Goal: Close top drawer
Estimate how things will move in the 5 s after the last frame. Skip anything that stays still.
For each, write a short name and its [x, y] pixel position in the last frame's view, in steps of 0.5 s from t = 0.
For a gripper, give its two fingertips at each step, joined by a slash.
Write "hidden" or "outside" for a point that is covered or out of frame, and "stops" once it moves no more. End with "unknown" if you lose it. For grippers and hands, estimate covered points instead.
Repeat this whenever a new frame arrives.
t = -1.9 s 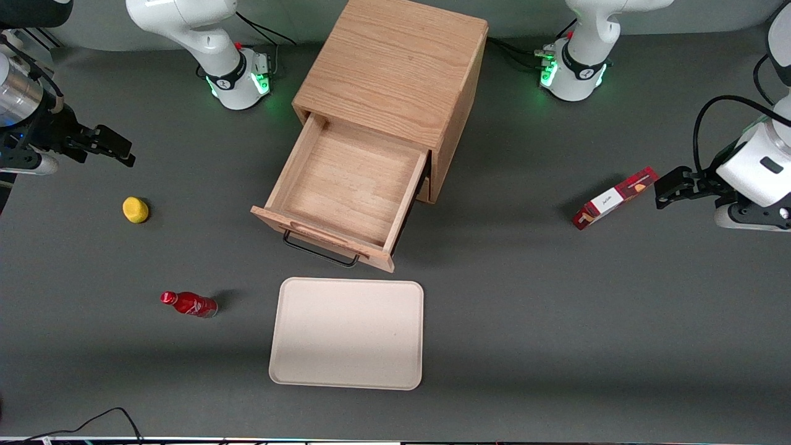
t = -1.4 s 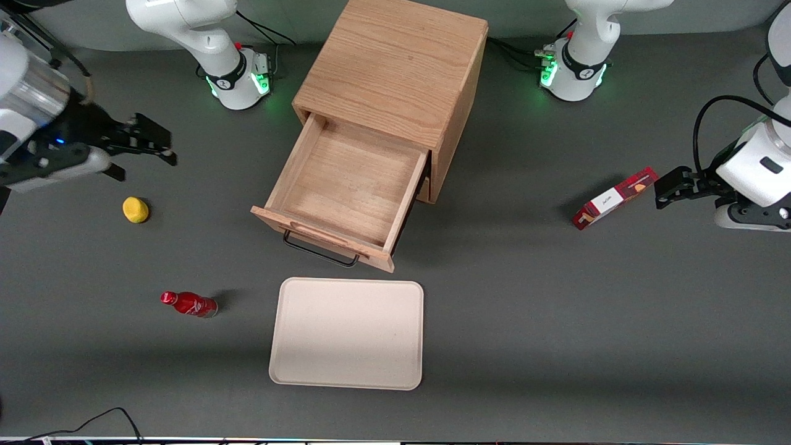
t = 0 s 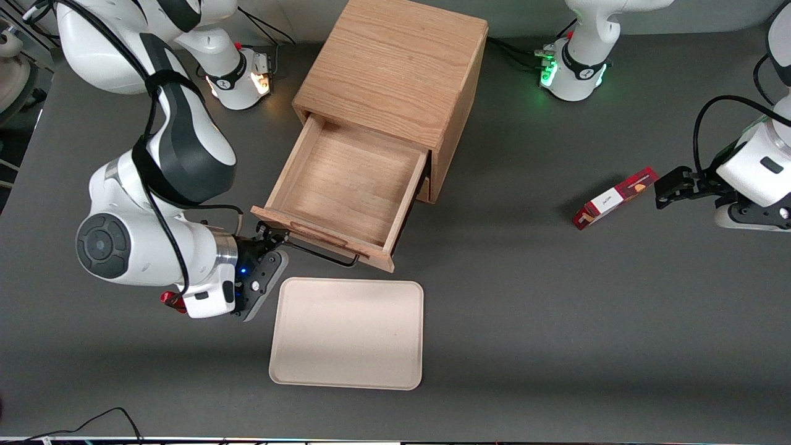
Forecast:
wooden top drawer: [346, 189] [346, 189] [346, 189] [346, 189] [348, 186] [353, 176] [361, 159] [369, 142] [375, 128] [382, 114] [386, 106]
gripper: [264, 281]/[288, 244] [283, 282]/[304, 246] [292, 288]/[313, 254] [300, 285]/[320, 252] [303, 282]/[323, 250] [314, 265]/[335, 234] [315, 240]/[335, 208] [327, 222]/[347, 192] [333, 206]/[354, 176] [339, 191]/[360, 161] [347, 182]/[369, 153]

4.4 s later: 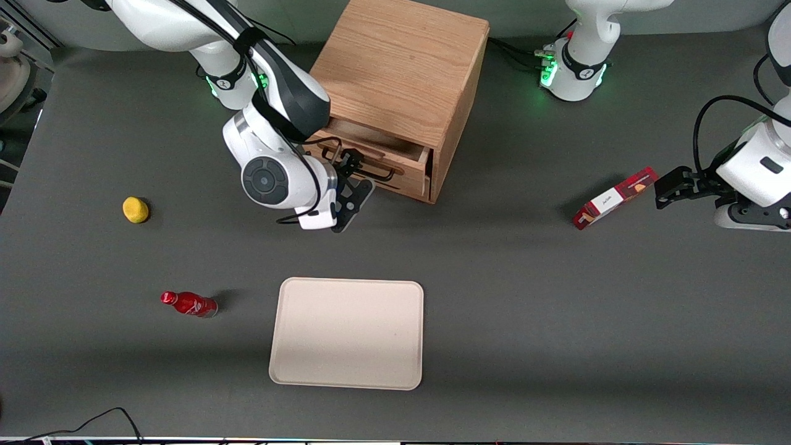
wooden top drawer: [381, 116] [385, 107] stops
gripper: [337, 195]/[358, 165] [347, 182]/[369, 153] [348, 181]/[370, 152] [347, 177]/[370, 148] [348, 185]/[367, 154] [343, 192]/[360, 159] [345, 188]/[361, 155] [346, 180]/[363, 147] [346, 177]/[362, 142] [327, 150]/[352, 114] [194, 111]/[243, 89]

